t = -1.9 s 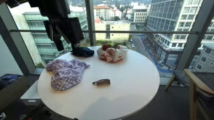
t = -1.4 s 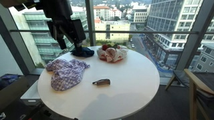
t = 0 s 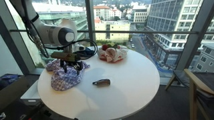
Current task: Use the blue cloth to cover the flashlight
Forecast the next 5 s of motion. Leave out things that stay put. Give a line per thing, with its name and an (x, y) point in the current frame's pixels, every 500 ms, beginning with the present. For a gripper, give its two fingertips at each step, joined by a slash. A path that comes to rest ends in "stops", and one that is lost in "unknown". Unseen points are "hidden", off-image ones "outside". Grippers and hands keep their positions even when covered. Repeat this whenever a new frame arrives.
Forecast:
blue-purple checkered cloth: (67, 73) (68, 73) (68, 72) (71, 72) (84, 74) (97, 79) (103, 85) (108, 90) stops
gripper: (78, 75)/(67, 73) (81, 80)/(70, 79) (79, 77)/(75, 77) (84, 67)/(84, 67) (98, 62)/(97, 62) (113, 67)/(112, 67) (123, 75)/(118, 73) (116, 68)/(109, 61) (112, 74)/(107, 66) (110, 77)/(106, 68) (109, 84)/(105, 76)

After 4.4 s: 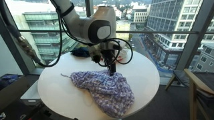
blue-purple checkered cloth: (108, 90) (108, 90) (108, 90) (108, 90) (106, 88) (104, 86) (102, 83) (95, 69) (89, 55) (82, 45) (80, 41)
gripper: (111, 76)/(107, 67) (108, 83)/(104, 74) (109, 89)/(105, 80) (110, 90)/(107, 83) (107, 87)/(106, 85) (104, 86)/(104, 85) (104, 75)/(104, 75) (100, 62)/(100, 62) (93, 43)/(93, 43) (83, 27)/(82, 27) (83, 26)/(83, 26)

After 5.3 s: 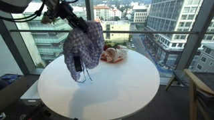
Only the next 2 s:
blue-purple checkered cloth: (84, 48) (87, 65) (92, 77) (92, 82) (91, 81)
gripper: (87, 34)/(86, 34) (91, 53)/(91, 53) (98, 70)/(98, 69) (99, 79)/(97, 78) (96, 76)/(91, 72)

